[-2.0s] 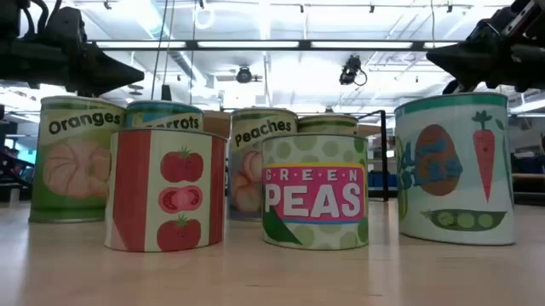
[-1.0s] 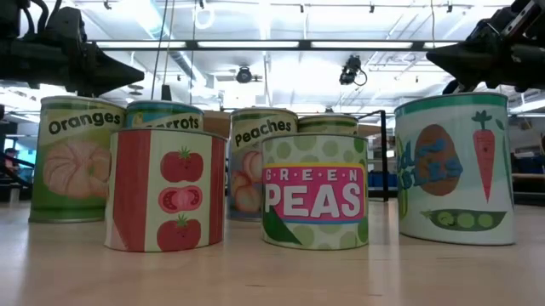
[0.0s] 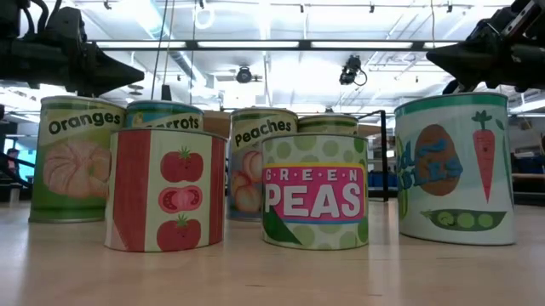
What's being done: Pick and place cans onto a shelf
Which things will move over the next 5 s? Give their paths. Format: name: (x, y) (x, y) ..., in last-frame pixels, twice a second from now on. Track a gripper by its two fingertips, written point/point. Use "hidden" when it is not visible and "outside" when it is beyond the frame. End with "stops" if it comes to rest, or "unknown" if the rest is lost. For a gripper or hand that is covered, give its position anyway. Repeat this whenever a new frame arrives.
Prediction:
robot's left gripper: (144, 79)/(144, 77) (134, 90)/(135, 89) (138, 82)/(138, 81) (141, 44)/(141, 42) (138, 12)/(137, 9) outside outside outside (104, 46)/(78, 2) (113, 95)/(57, 53) (113, 121)/(69, 95)
robot's right gripper: (426, 56)/(425, 58) (426, 56)/(425, 58) (425, 57)/(424, 58) (439, 2)/(438, 4) (441, 4)/(440, 6) outside outside outside outside outside outside

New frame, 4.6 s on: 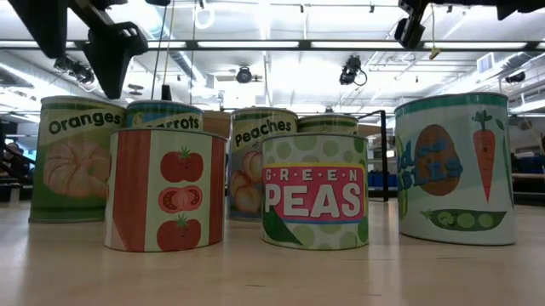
green oranges can: (77, 160) (77, 160) (77, 160) (75, 160) (100, 110) (147, 47) (193, 58) (199, 79) (199, 93) (196, 99) (193, 98)
robot's left gripper: (112, 98)/(54, 58) (111, 124)/(70, 100) (101, 144)/(60, 130) (95, 155)/(60, 147) (86, 117)/(43, 103) (167, 49)/(140, 29) (202, 63)/(189, 55) (204, 82)/(197, 77) (206, 95)/(203, 93) (189, 101)/(185, 96) (191, 99)/(185, 94)
robot's right gripper: outside outside outside outside outside outside outside outside outside/(359, 5) (358, 5)/(357, 12) (357, 4)/(357, 11)

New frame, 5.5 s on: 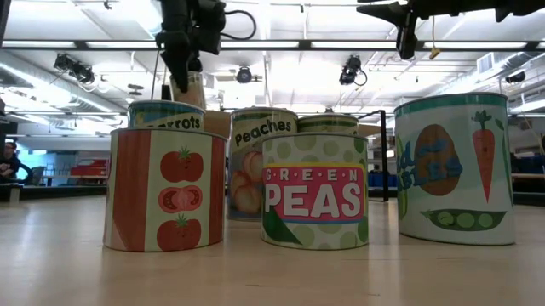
green oranges can: (189, 98) (191, 97) (191, 100) (191, 100) (195, 99) (199, 99) stops
robot's left gripper: (192, 99)/(185, 93) (193, 98)/(188, 93) (194, 98)/(188, 93) (199, 97)/(188, 93) (204, 95)/(187, 92) (208, 95)/(196, 91) (210, 90)/(201, 88) (216, 75)/(216, 73) (205, 61)/(210, 56) (199, 64)/(181, 62) (201, 74)/(184, 74)

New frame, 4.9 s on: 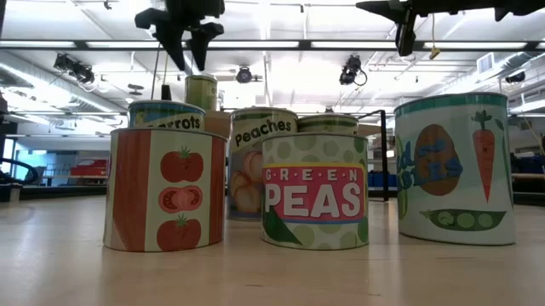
robot's left gripper: (202, 72)/(184, 72) (197, 77)/(183, 77) (194, 80)/(182, 79) (193, 80)/(185, 79) (191, 79)/(185, 79) (190, 80)/(188, 80) (193, 81)/(192, 81) (193, 80)/(193, 80) (199, 80)/(199, 80) (200, 77)/(200, 77) (200, 77)/(201, 76)

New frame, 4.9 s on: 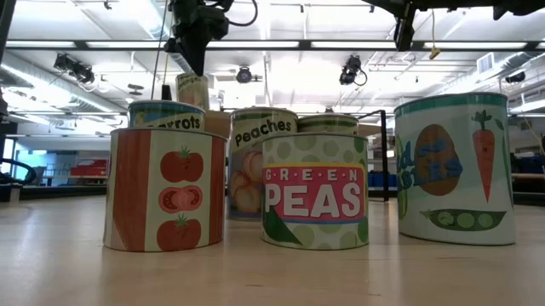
robot's left gripper: (200, 77)/(201, 76) (204, 79)/(210, 75) (213, 59)/(218, 55) (195, 66)/(196, 62) (199, 84)/(201, 81) (197, 86)/(196, 83) (195, 89)/(194, 85) stops

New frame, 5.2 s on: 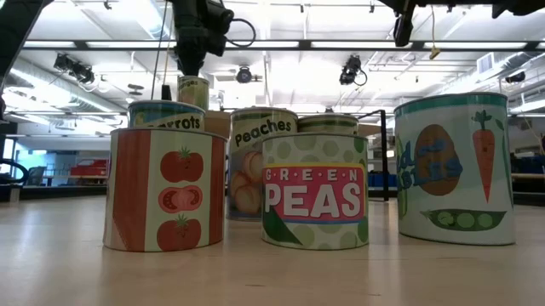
robot's left gripper: (195, 91)/(195, 89) (196, 92)/(196, 92) (196, 92)/(196, 92) (192, 90)/(195, 89) (208, 79)/(212, 77) (223, 97)/(227, 94) (220, 103)/(222, 101) (244, 76)/(246, 70) (250, 29)/(249, 10) outside (182, 30)/(179, 6)

